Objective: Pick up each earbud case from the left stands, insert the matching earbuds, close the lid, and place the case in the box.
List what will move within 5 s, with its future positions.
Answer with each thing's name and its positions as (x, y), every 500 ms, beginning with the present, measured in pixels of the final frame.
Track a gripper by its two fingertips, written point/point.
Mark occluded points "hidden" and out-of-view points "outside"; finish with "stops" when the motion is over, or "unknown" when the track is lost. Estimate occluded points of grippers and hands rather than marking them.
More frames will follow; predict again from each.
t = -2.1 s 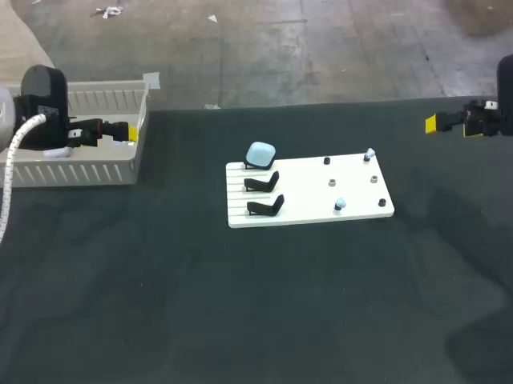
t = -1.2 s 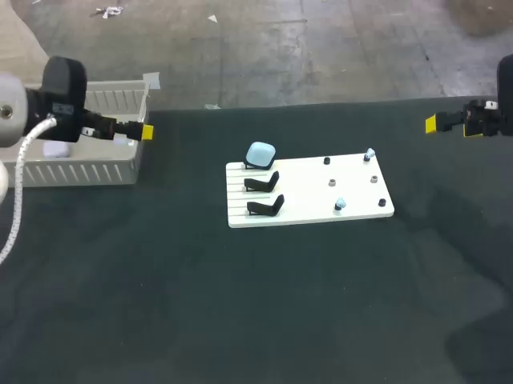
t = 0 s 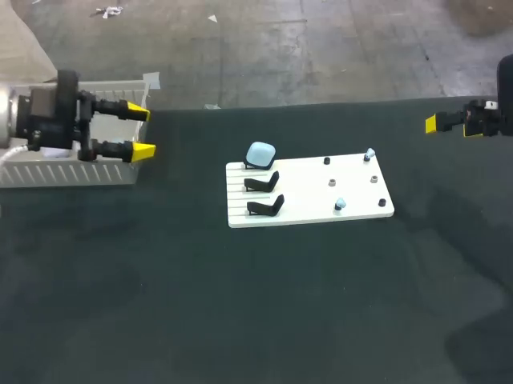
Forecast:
robot's left gripper: (149, 117)/(154, 149) (185, 128)/(191, 160) (211, 131)/(219, 161) (224, 136)/(232, 164) (224, 136)/(232, 165) (238, 136)/(246, 164) (249, 139)/(256, 166) (255, 144)/(260, 166) (259, 149)/(262, 165) (260, 152)/(263, 164) (260, 153)/(263, 165)

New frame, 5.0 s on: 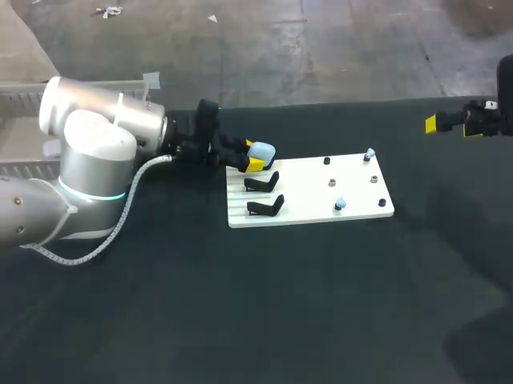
light blue earbud case: (261, 154) (261, 154) (259, 144) (263, 134) (282, 127) (300, 126) (313, 128) (312, 129) (304, 123) (284, 114) (277, 111)
robot's left gripper: (260, 153)/(263, 165) (261, 156)/(262, 162) (260, 147)/(261, 154) (264, 135)/(265, 143) (281, 127)/(282, 135) (305, 125)/(307, 134) (315, 130)/(315, 139) (314, 131)/(314, 140) (306, 125)/(307, 133) (284, 116)/(286, 125) (281, 114)/(282, 122)
robot's right gripper: (429, 129)/(465, 132) (429, 129)/(465, 132) (429, 129)/(465, 132) (422, 132)/(457, 134) (381, 139)/(417, 138) (346, 147)/(382, 143) (330, 143)/(365, 140) (326, 136)/(362, 134) (330, 126)/(365, 122) (354, 138)/(393, 128) (369, 146)/(410, 133)

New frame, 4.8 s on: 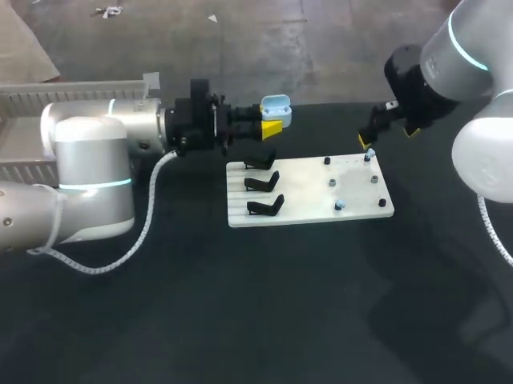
light blue earbud: (370, 154) (370, 154) (370, 154) (370, 154) (370, 154) (370, 154) (370, 154) (371, 154) (371, 152) (373, 145) (372, 133)
robot's right gripper: (366, 144)/(407, 132) (369, 145)/(411, 132) (368, 146)/(410, 133) (366, 159)/(407, 143) (359, 165)/(398, 149) (359, 165)/(391, 153) (364, 161)/(381, 154) (366, 159)/(380, 154) (369, 158)/(377, 155) (370, 156)/(377, 154) (368, 135)/(375, 131)

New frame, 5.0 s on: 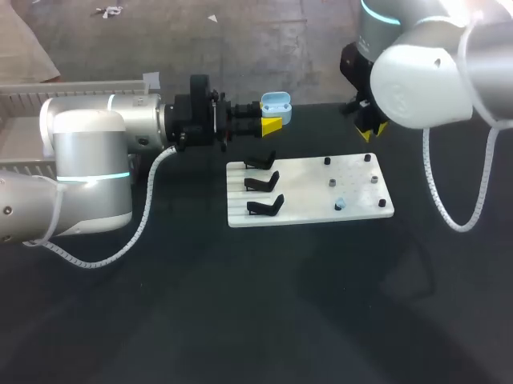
light blue earbud: (372, 133) (363, 110) (359, 106) (351, 104) (340, 103) (328, 101) (313, 100) (290, 98) (281, 99) (277, 99) (277, 101)
robot's right gripper: (368, 135)/(375, 131) (359, 113)/(366, 109) (355, 109)/(363, 105) (349, 110)/(359, 108) (337, 110)/(346, 112) (332, 108)/(341, 111) (310, 99)/(319, 102) (289, 97)/(298, 100) (281, 99)/(290, 100) stops

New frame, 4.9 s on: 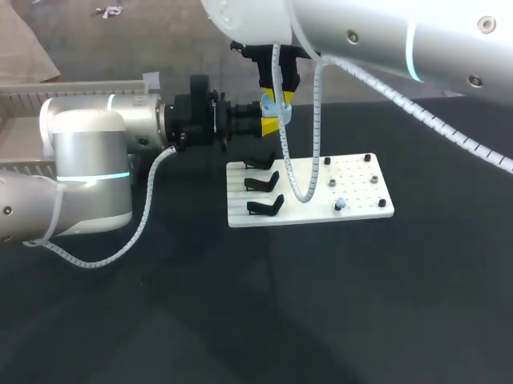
light blue earbud: (277, 101) (277, 102) (277, 103) (276, 105) (276, 107) (274, 108) stops
robot's right gripper: (280, 101)/(288, 102) (279, 101)/(288, 103) (280, 102)/(288, 104) (280, 104)/(288, 105) (280, 106)/(288, 107) (279, 106)/(287, 107) (274, 104)/(289, 107) (268, 92)/(307, 100) (295, 131)/(347, 144) (315, 150)/(369, 168) (318, 166)/(370, 186)

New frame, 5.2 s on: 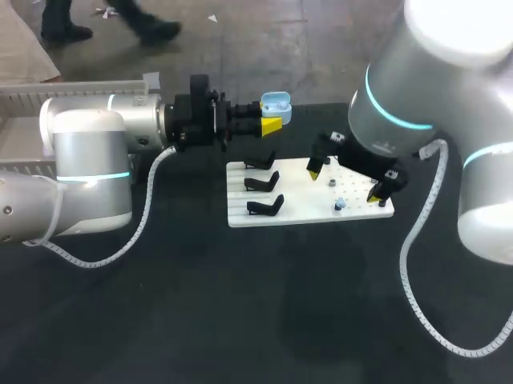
light blue earbud: (341, 203) (341, 203) (341, 203) (341, 203) (341, 203) (341, 203) (341, 203) (341, 203) (340, 203) (339, 202) (336, 193)
robot's right gripper: (319, 178)/(369, 198) (319, 201)/(365, 222) (322, 199)/(361, 218) (330, 203)/(355, 215) (333, 203)/(352, 213) (333, 203)/(349, 212) (335, 204)/(348, 210) (336, 204)/(347, 209) (335, 204)/(348, 211) (337, 205)/(344, 208) (332, 196)/(341, 198)

